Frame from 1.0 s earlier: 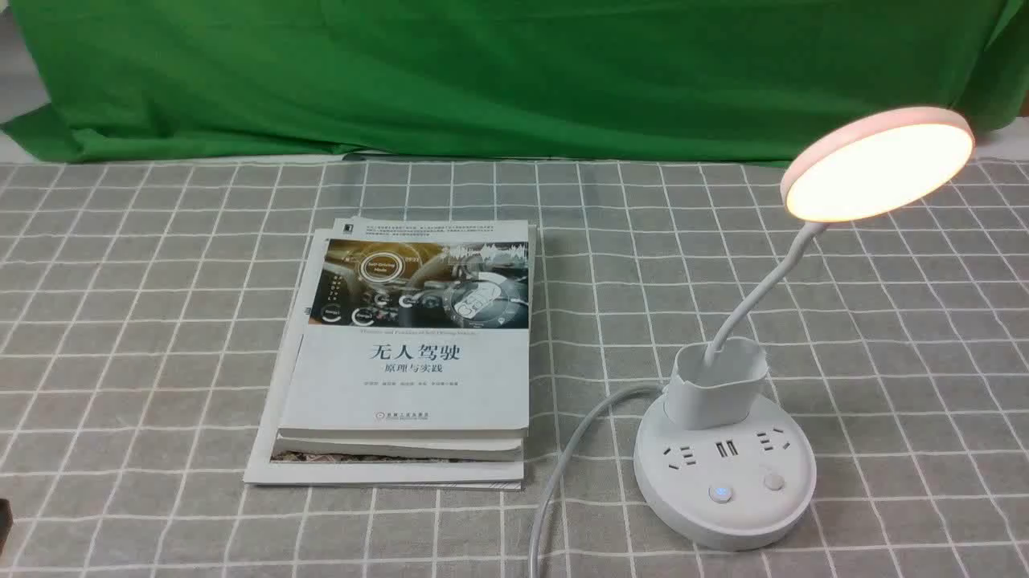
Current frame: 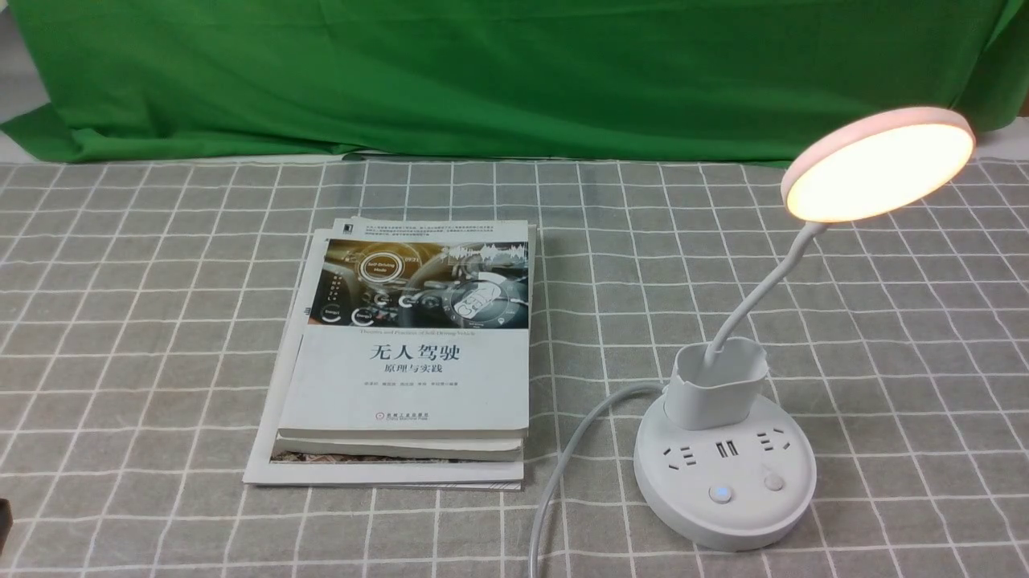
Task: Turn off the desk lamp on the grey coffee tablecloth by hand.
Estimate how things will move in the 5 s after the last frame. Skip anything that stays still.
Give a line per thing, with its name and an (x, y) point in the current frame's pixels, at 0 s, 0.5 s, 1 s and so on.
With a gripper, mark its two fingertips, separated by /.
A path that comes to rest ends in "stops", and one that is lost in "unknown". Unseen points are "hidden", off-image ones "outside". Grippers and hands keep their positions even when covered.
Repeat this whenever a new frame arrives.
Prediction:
robot's right gripper: outside outside outside (929, 430)/(936, 429) (785, 452)/(791, 450) (780, 458)/(786, 457) (766, 464)/(772, 464) (779, 423)/(785, 423) (770, 461)/(777, 461) (777, 441)/(785, 441) (773, 471)/(781, 471)

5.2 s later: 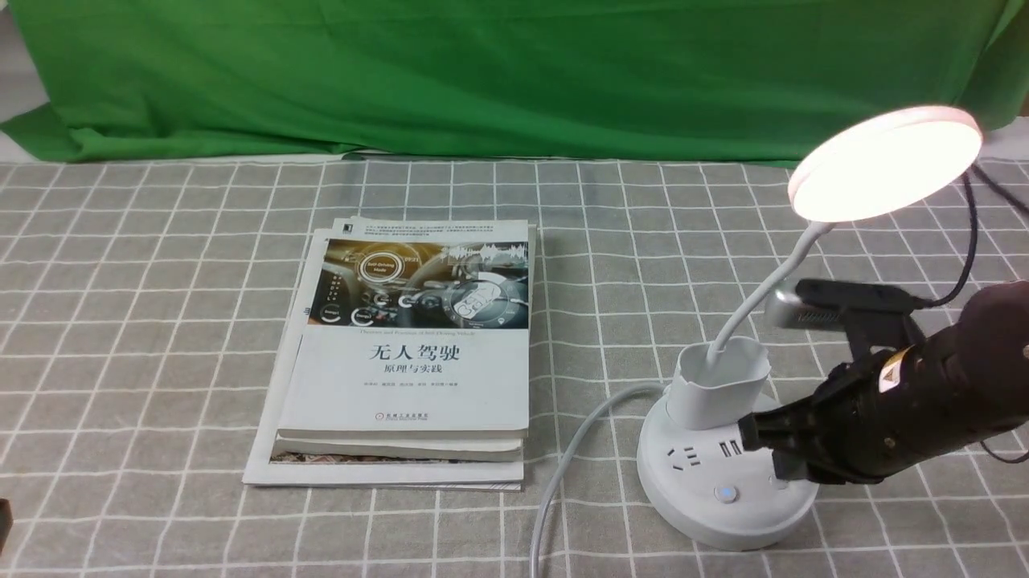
robot's right gripper: (781, 462)/(790, 462) (856, 414)/(865, 413) (797, 461)/(802, 461) (776, 472)/(782, 472) (1023, 312)/outside outside outside outside outside outside outside

